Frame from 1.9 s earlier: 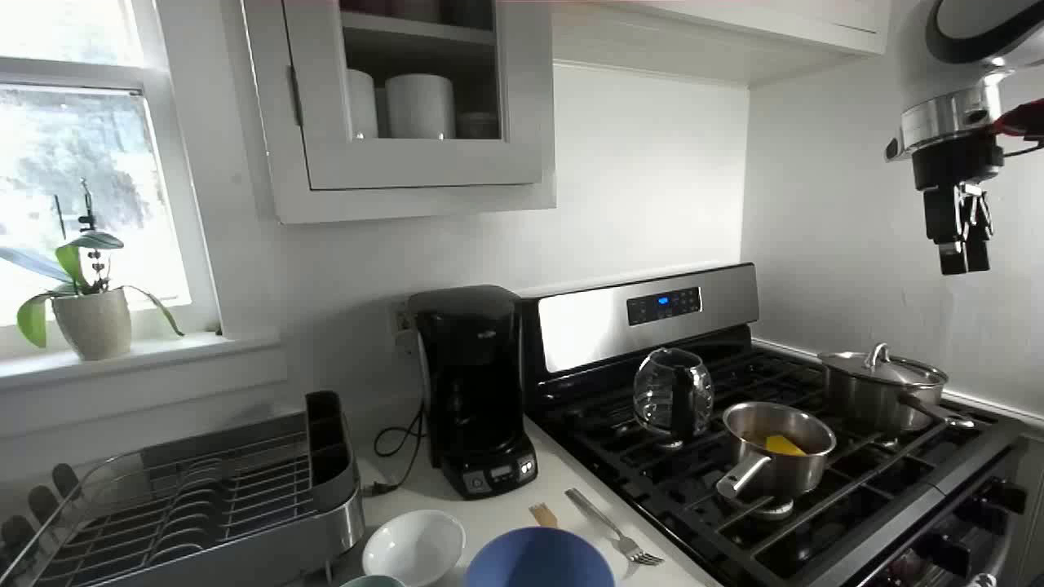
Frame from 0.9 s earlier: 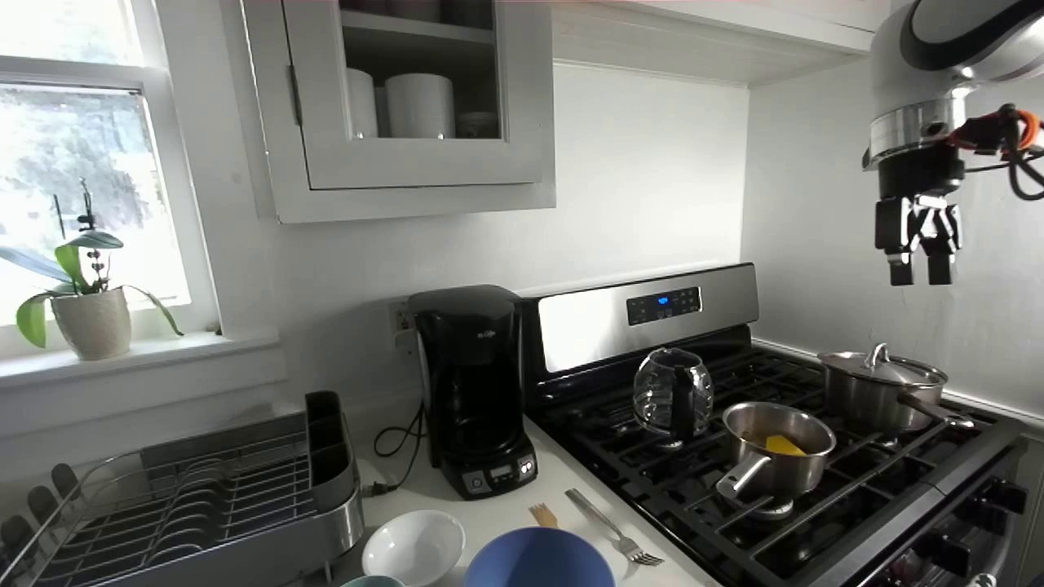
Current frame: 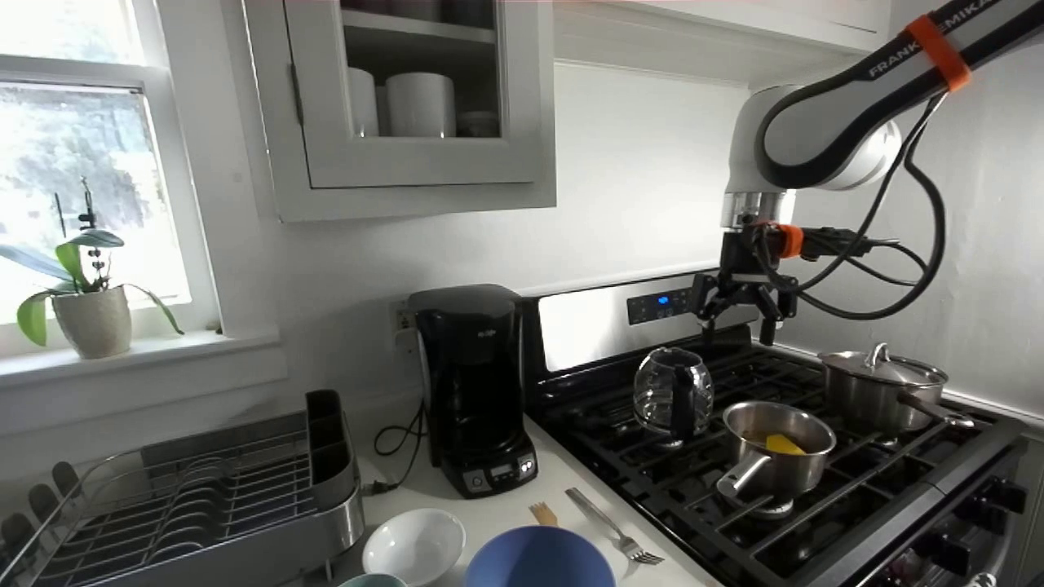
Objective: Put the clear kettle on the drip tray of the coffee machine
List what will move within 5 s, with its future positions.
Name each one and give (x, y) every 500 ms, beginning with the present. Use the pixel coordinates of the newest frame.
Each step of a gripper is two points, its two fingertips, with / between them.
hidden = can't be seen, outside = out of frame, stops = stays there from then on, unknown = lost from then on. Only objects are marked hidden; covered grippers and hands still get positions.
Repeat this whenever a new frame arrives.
gripper: (762, 344)/(708, 344) (721, 350)/(669, 346) (720, 359)/(669, 356) (719, 363)/(668, 361) (713, 377)/(663, 375) (701, 388)/(665, 385) (701, 392)/(670, 389) (698, 392)/(671, 389) (691, 393)/(674, 391) (687, 392)/(669, 392) (682, 383)/(664, 384)

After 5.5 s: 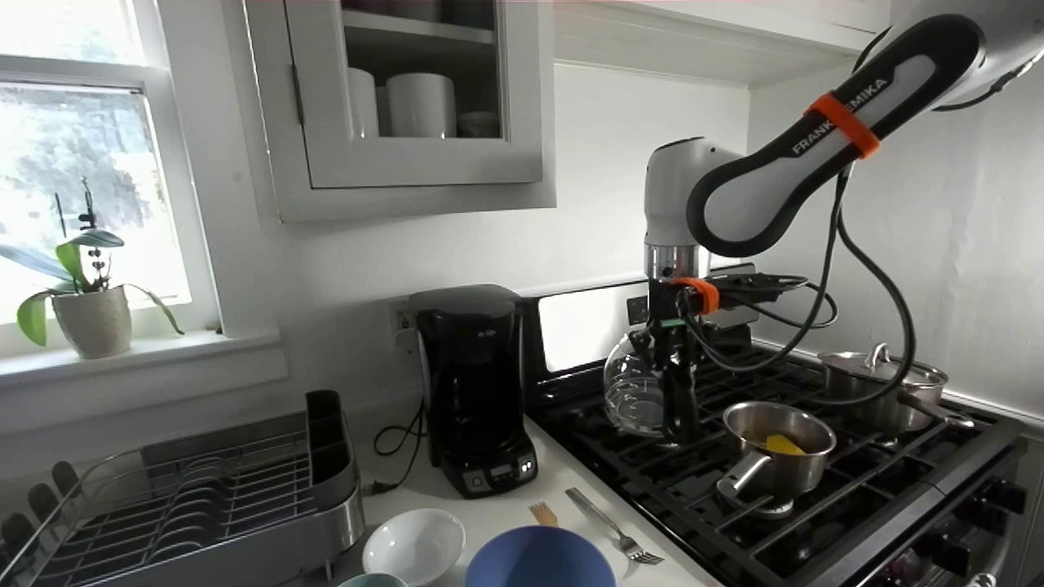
clear glass kettle: (649, 385) (639, 398) (628, 404) (627, 422) (596, 428) (553, 430) (523, 427) (504, 426) (498, 423) stops
gripper: (681, 385)/(663, 389) (678, 388)/(665, 396) (670, 389)/(659, 397) (670, 402)/(660, 411) (638, 418)/(627, 426) (595, 420)/(583, 427) (565, 415)/(552, 421) (544, 418)/(530, 423) (535, 417)/(519, 423) stops

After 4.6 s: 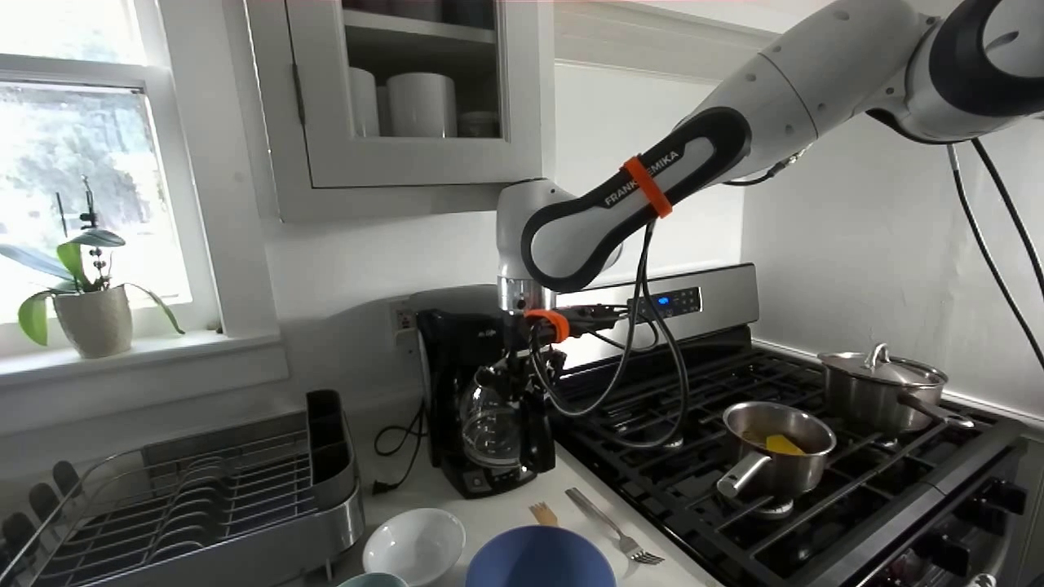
clear glass kettle: (501, 419) (497, 416) (494, 414) (494, 412) (488, 404) (485, 400) (483, 398) (483, 398) (478, 399) stops
gripper: (537, 413)/(522, 418) (531, 413)/(515, 418) (535, 408)/(506, 417) (535, 398)/(490, 410) (527, 392)/(484, 403) (523, 387)/(482, 399) (518, 378)/(478, 391) (518, 379)/(478, 391) (514, 383)/(475, 393) (510, 386)/(471, 396) (519, 382)/(476, 390)

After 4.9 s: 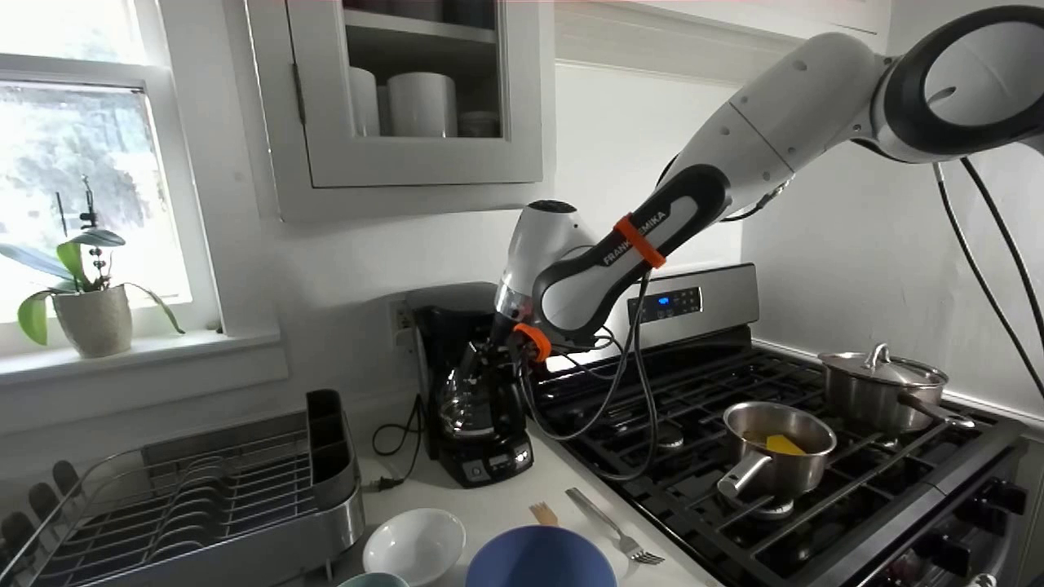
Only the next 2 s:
gripper: (516, 383)/(475, 391) (558, 394)/(513, 405) (586, 388)/(541, 397) (623, 307)/(575, 314) (662, 279)/(615, 290)

